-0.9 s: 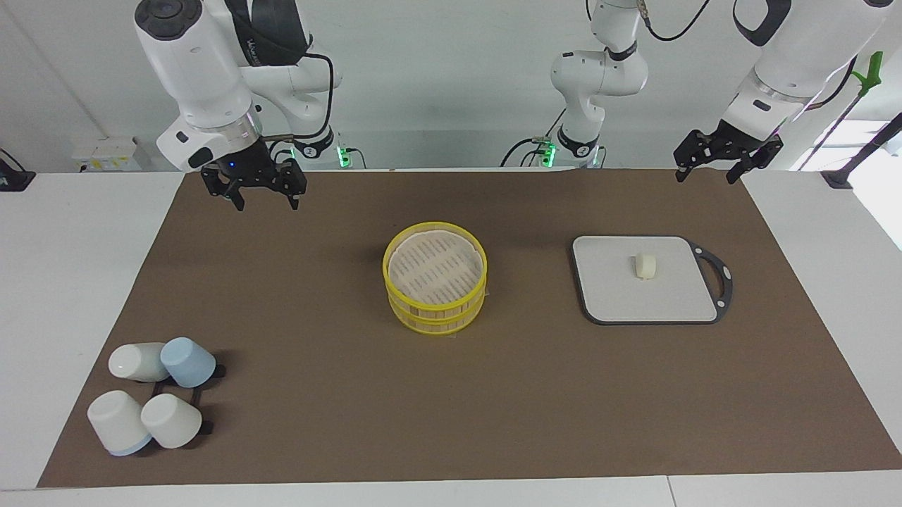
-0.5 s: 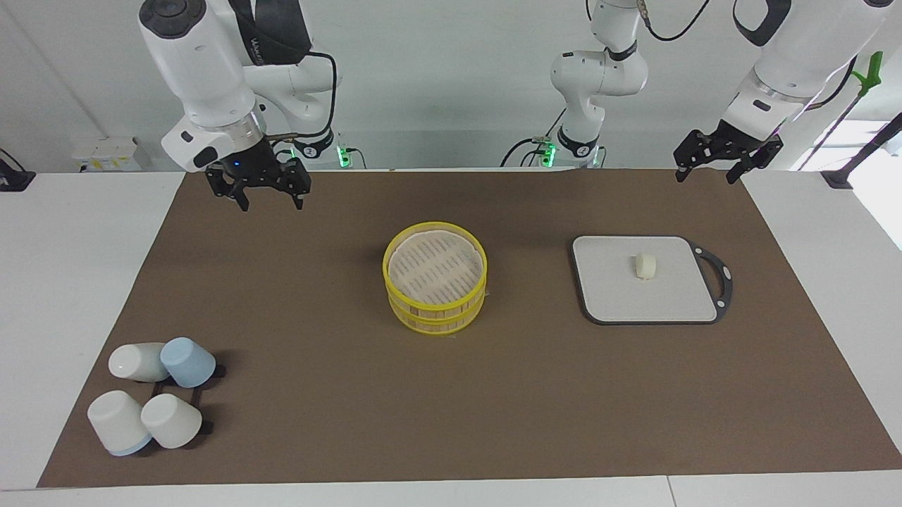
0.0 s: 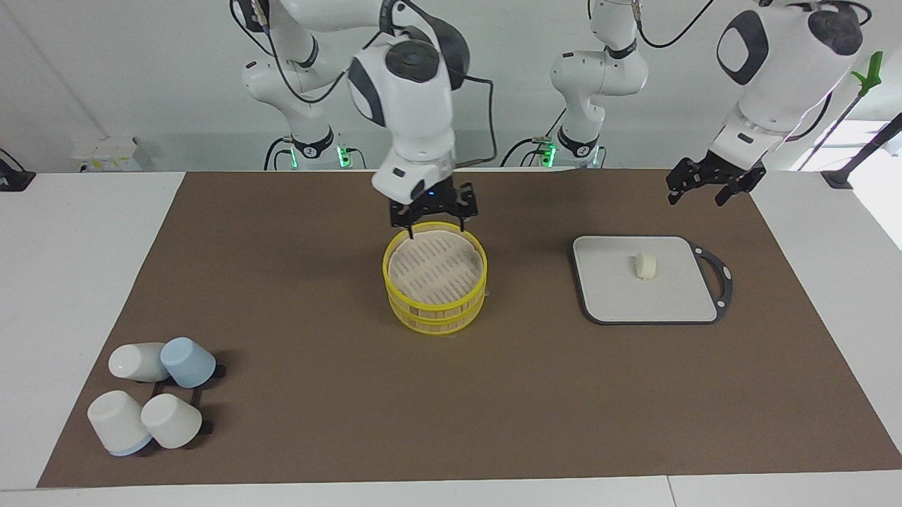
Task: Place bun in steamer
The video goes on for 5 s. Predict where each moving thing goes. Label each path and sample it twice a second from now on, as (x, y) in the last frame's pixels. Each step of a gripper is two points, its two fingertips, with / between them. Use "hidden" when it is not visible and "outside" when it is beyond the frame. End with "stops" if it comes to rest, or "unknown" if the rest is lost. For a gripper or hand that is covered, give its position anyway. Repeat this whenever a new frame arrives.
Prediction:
yellow-rimmed woven steamer lid: (435, 269) (435, 269) (435, 269) (415, 269) (352, 266) (280, 257) (267, 262) (265, 263) (380, 253) (433, 260) (434, 267)
small white bun: (644, 266) (644, 266) (644, 266) (645, 264) (606, 262) (492, 268) (455, 278) (441, 280) hidden hidden hidden
robot's left gripper: (675, 198)/(720, 199) (634, 248)/(671, 252) (628, 265)/(660, 269) (637, 268)/(647, 269) (615, 263)/(625, 262) (457, 269)/(467, 267) (434, 285)/(444, 283) (454, 279)/(489, 268) (594, 231)/(631, 219) (659, 209)/(698, 202) (687, 194)/(731, 189)
robot's right gripper: (406, 235)/(453, 229) (470, 265)/(511, 262) (471, 266)/(495, 264) (481, 265)/(484, 265) (388, 251)/(392, 250) (332, 241)/(336, 240) (321, 245)/(325, 243) (321, 244)/(326, 243) (434, 250)/(438, 249) (484, 253)/(488, 253) (481, 261)/(484, 260)

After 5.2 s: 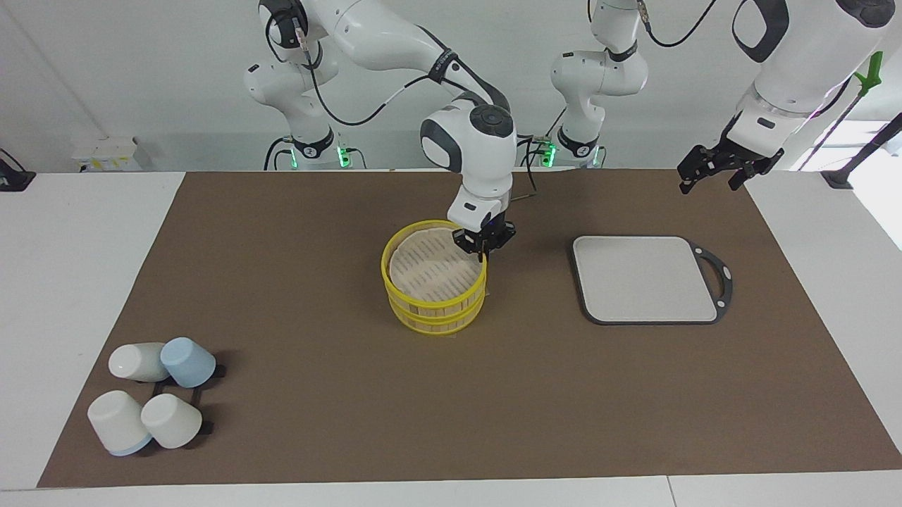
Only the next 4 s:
robot's right gripper: (481, 262)/(485, 261) (481, 263)/(485, 262) (481, 267)/(494, 265) (466, 267)/(505, 260) (359, 235)/(406, 237) (266, 182)/(315, 183) (228, 192)/(276, 194) stops

